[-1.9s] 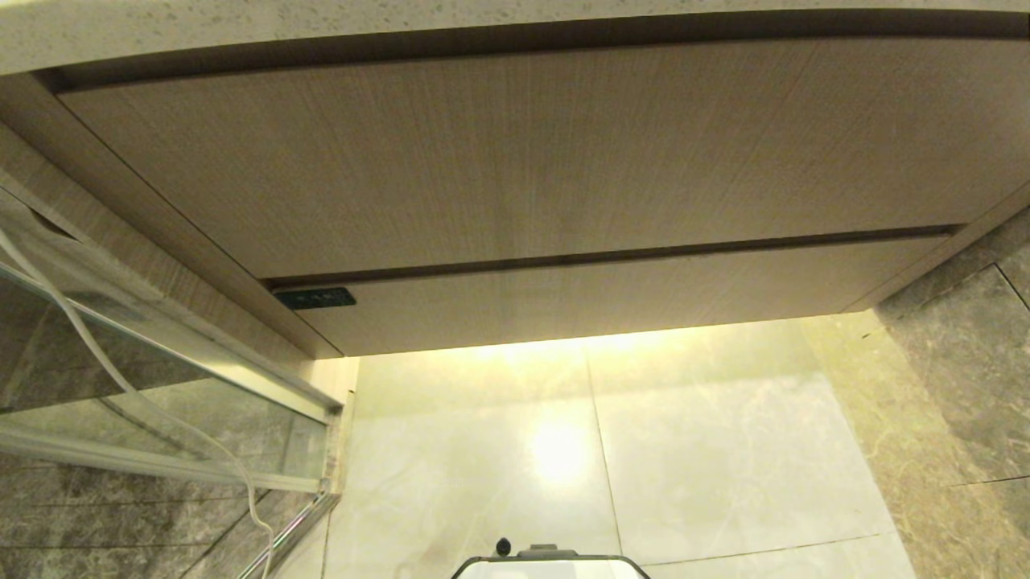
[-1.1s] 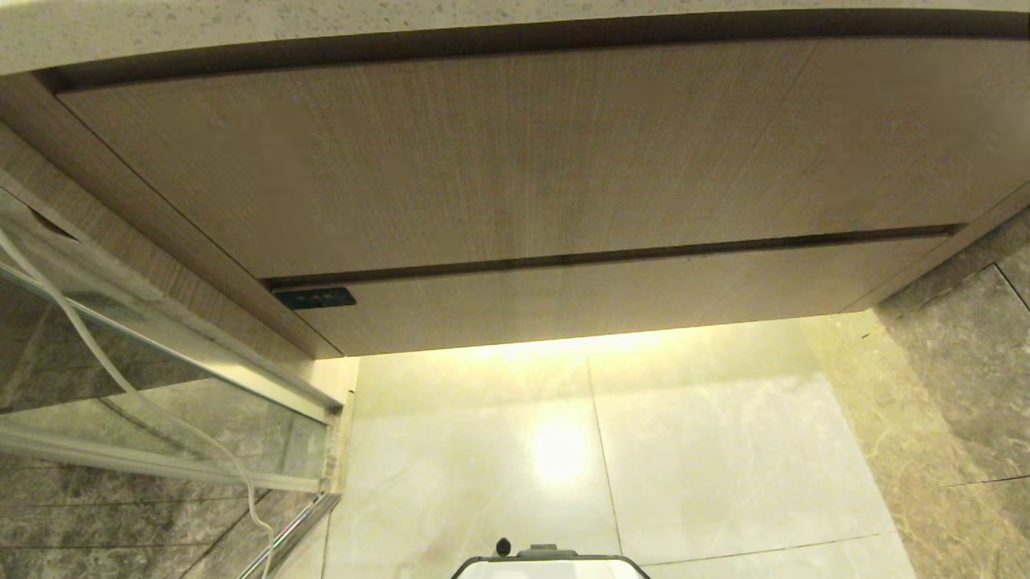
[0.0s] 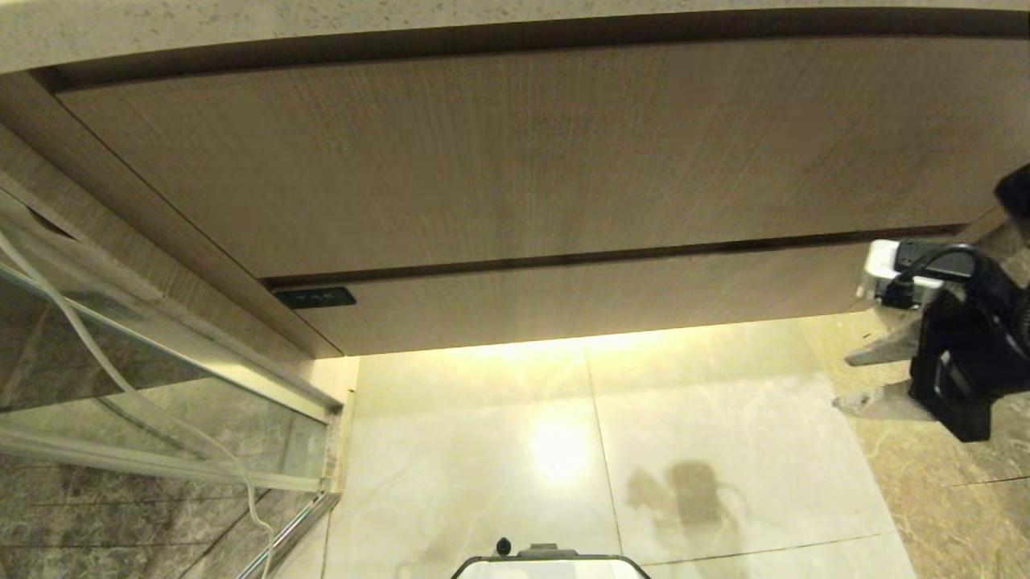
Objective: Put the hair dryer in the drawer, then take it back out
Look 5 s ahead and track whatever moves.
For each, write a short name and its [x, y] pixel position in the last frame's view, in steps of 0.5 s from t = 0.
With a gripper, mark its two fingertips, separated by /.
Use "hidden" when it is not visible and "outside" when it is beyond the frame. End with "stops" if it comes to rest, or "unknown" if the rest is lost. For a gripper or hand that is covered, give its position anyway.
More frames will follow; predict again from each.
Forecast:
light wooden drawer: [599, 296] [599, 296] [599, 296] [599, 296] [599, 296] [599, 296] [599, 296] [601, 314] [605, 335] stops
robot's right gripper: [830, 405]/[840, 360] [773, 368]/[771, 300] [732, 353]/[736, 281] [720, 319]/[730, 250] [715, 318]/[726, 250] [713, 318]/[723, 251] [713, 327]/[721, 262] [738, 350]/[744, 286] [742, 359]/[747, 293] [756, 363]/[762, 294] [785, 381]/[800, 307]

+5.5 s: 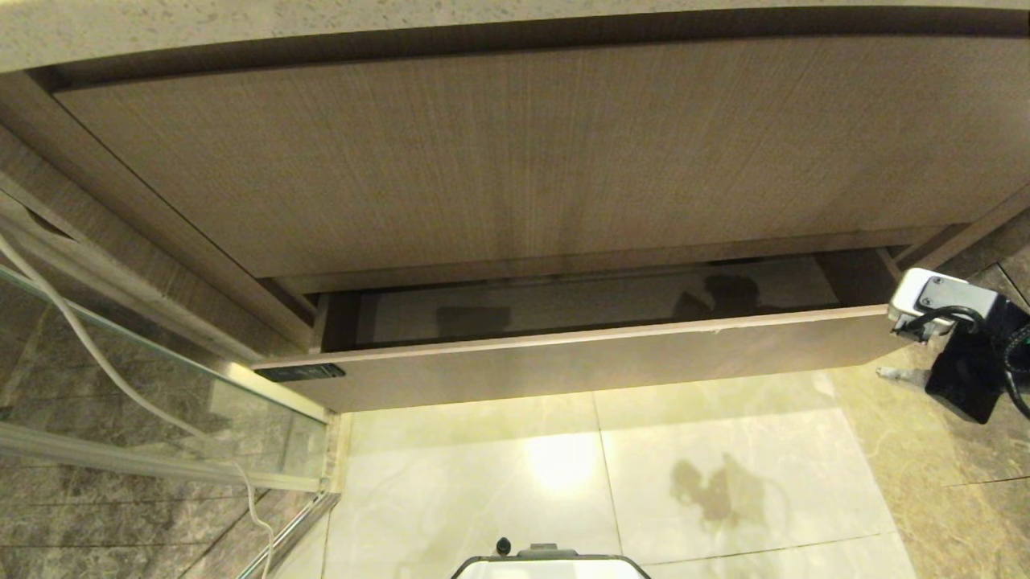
light wooden drawer: [602, 330] [607, 339] [612, 349] [620, 367] [628, 391] [629, 407] [629, 413] [625, 421] [613, 426] [611, 439] [607, 444]
robot's right gripper: [870, 369]/[891, 325] [974, 380]/[976, 378] outside outside outside outside stops

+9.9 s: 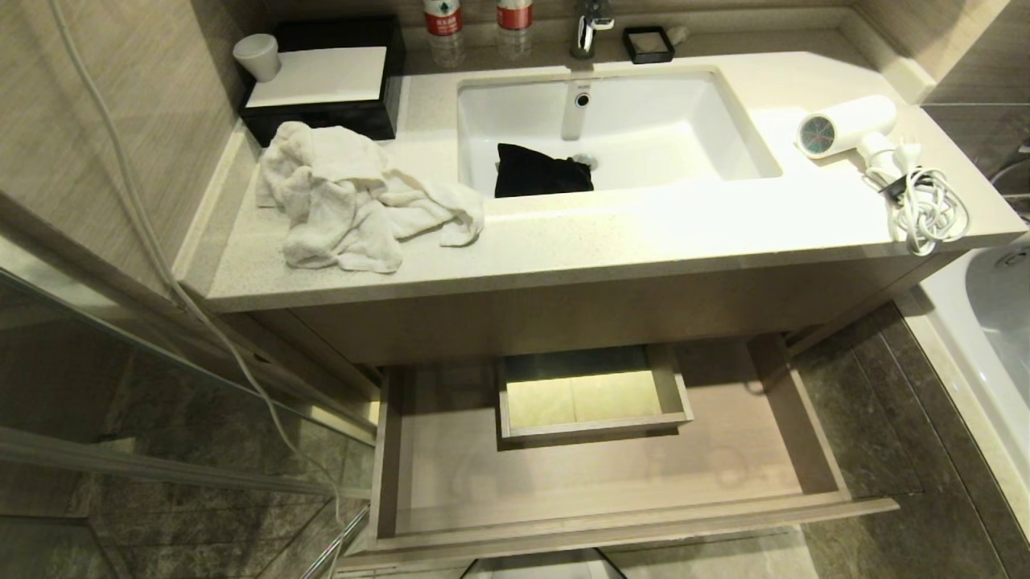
light wooden drawer: [599, 450] [599, 450] [599, 452] [599, 452] [599, 454] [602, 473] [606, 498] [611, 524] [615, 543] stops

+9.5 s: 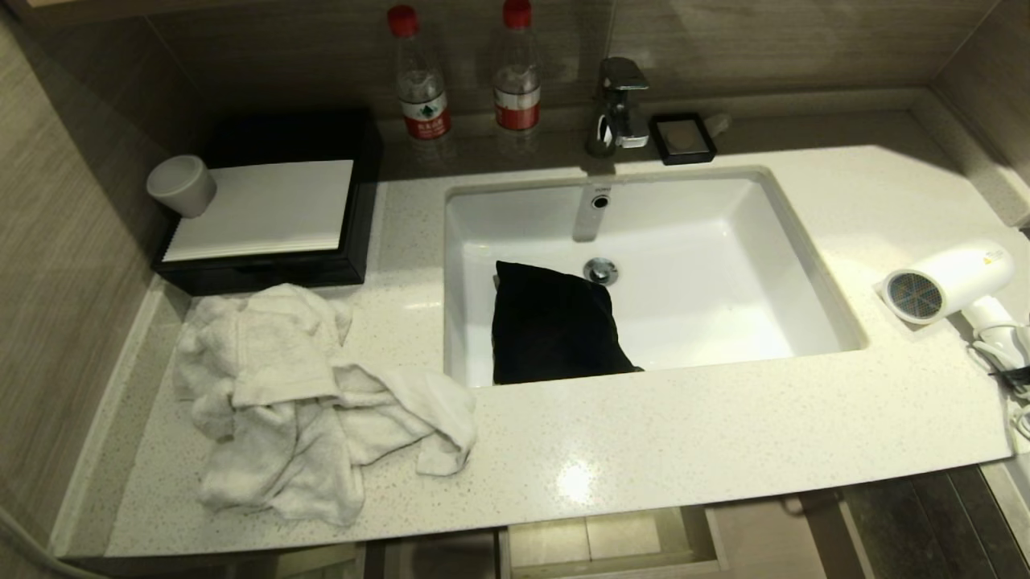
robot's right gripper: outside outside outside outside outside outside outside outside [1022, 445]/outside [1017, 424]/outside [1014, 392]/outside

